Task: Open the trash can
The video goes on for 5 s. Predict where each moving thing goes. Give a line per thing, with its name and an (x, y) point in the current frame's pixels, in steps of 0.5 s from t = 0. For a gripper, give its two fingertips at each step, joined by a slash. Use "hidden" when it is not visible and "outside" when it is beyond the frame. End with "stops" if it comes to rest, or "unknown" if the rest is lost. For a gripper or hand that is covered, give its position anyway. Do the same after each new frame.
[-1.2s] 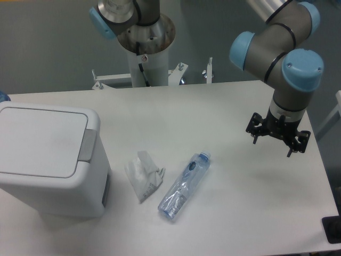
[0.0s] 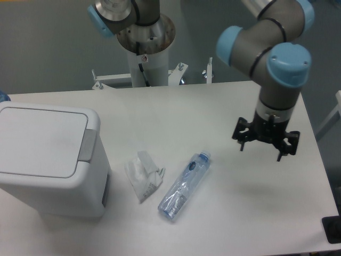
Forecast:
gripper: (280, 158)/(246, 149) (244, 161)/(208, 156) (212, 157)/(173, 157) (166, 155)/(124, 153) (136, 155)/(95, 151) (129, 155)/(89, 151) (130, 153)/(89, 149) (130, 153)/(89, 149) (130, 153)/(89, 149) (130, 154)/(89, 150) (133, 153)/(93, 149)

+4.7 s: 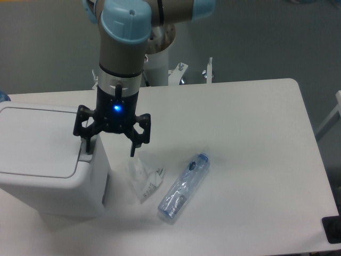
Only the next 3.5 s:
white trash can lid: (40, 142) (40, 142) (12, 116) (3, 117) (3, 126) stops
gripper: (130, 154)/(90, 149) (134, 153)/(93, 150) (133, 154)/(93, 151) (139, 154)/(98, 150) (203, 160)/(164, 162) (263, 161)/(226, 160) (282, 162)/(248, 156) (282, 157)/(248, 147)

